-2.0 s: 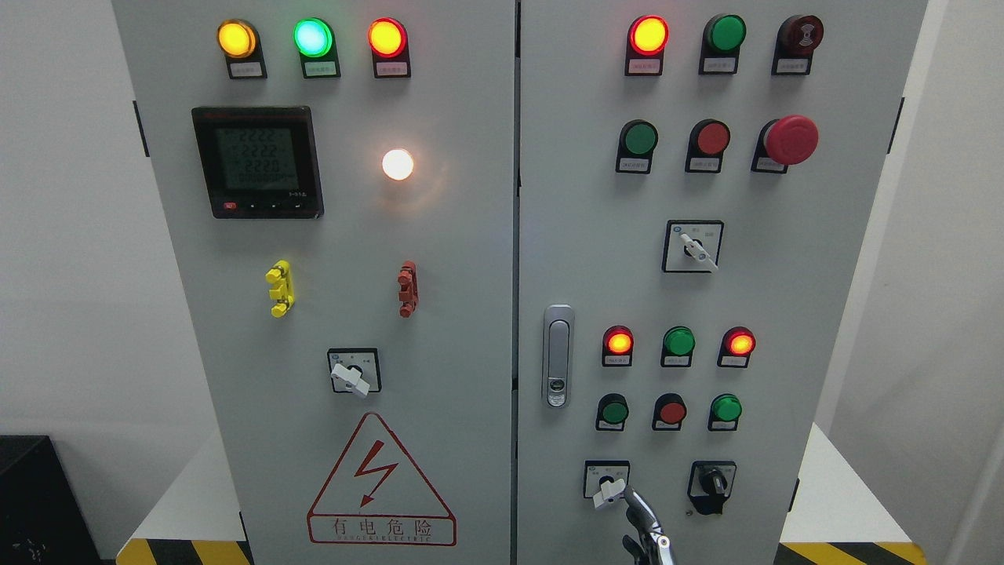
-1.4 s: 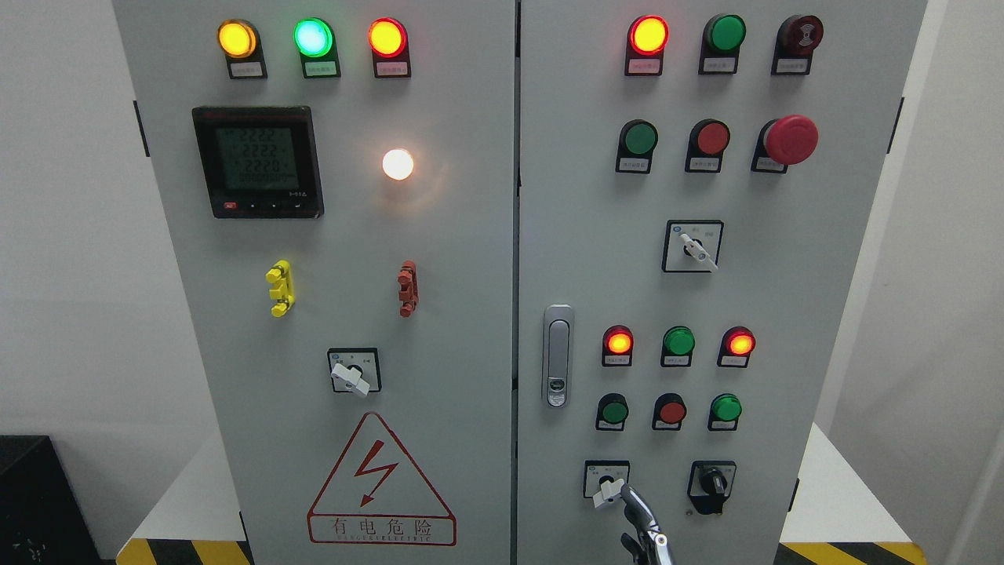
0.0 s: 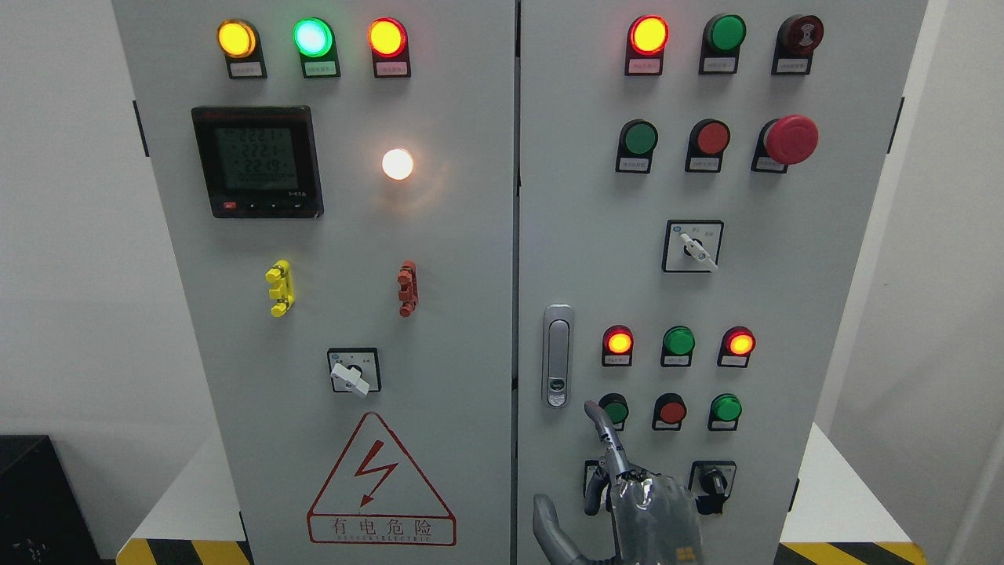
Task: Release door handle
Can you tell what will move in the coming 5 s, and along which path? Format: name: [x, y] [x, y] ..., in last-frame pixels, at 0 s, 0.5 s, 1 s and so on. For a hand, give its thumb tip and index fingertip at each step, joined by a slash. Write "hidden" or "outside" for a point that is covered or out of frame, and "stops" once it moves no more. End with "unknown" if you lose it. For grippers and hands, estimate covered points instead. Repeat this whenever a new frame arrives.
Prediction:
grey robot hand: [540, 498]/[588, 405] [536, 487]/[575, 397] [532, 477]/[562, 389] [528, 470]/[557, 386] [526, 470]/[557, 386] [529, 471]/[557, 385] [528, 474]/[557, 385] [526, 479]/[556, 389] [524, 487]/[554, 396] stops

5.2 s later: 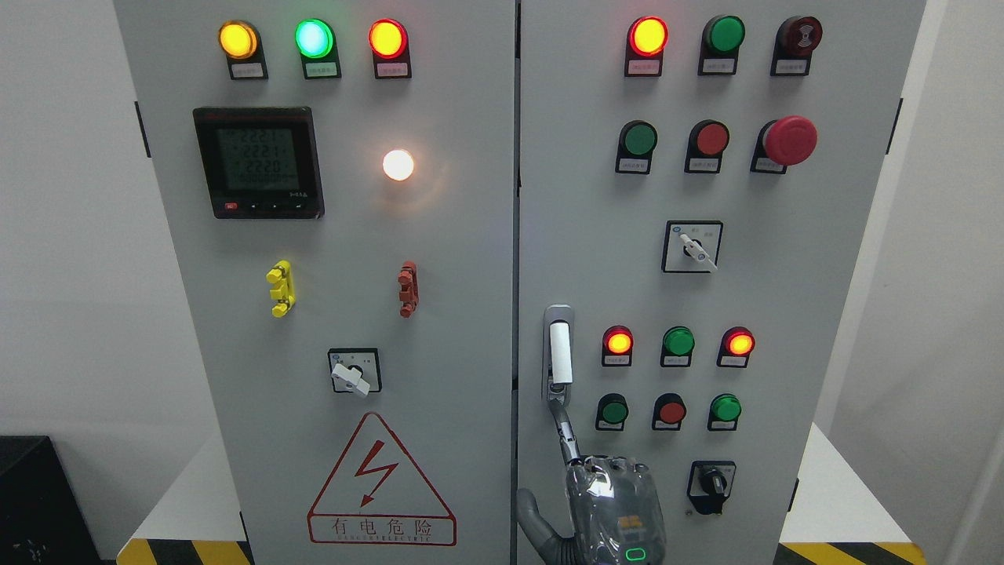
grey robot hand: [522, 491]/[554, 402] [524, 485]/[554, 395] [527, 477]/[557, 398] [532, 467]/[563, 422] [534, 451]/[575, 443] [533, 428]/[586, 428] [541, 395]/[596, 397] [541, 380]/[596, 381] [546, 376]/[600, 380] [552, 374]/[604, 380] [558, 374]/[609, 383]

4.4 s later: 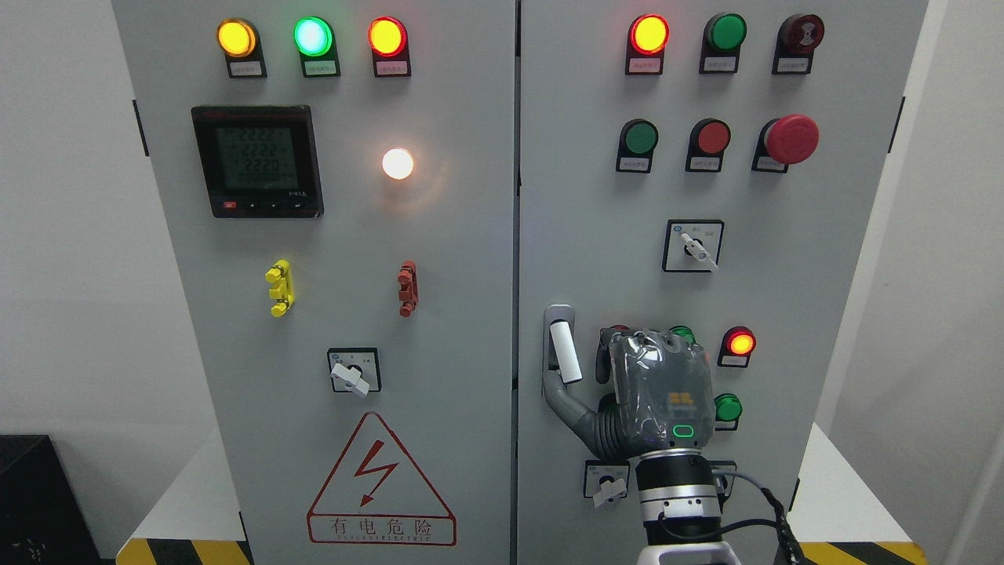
silver door handle: [565, 352] [567, 351] [569, 350] [573, 347] [577, 344] [579, 341] stops
grey robot hand: [551, 374]/[602, 380] [557, 374]/[608, 383] [563, 375]/[614, 385] [574, 371]/[622, 384] [585, 365]/[632, 380] [590, 361]/[638, 376] [594, 357]/[642, 371] [597, 355]/[644, 370] [600, 365]/[647, 381] [608, 402]/[653, 410] [631, 444]/[673, 402]

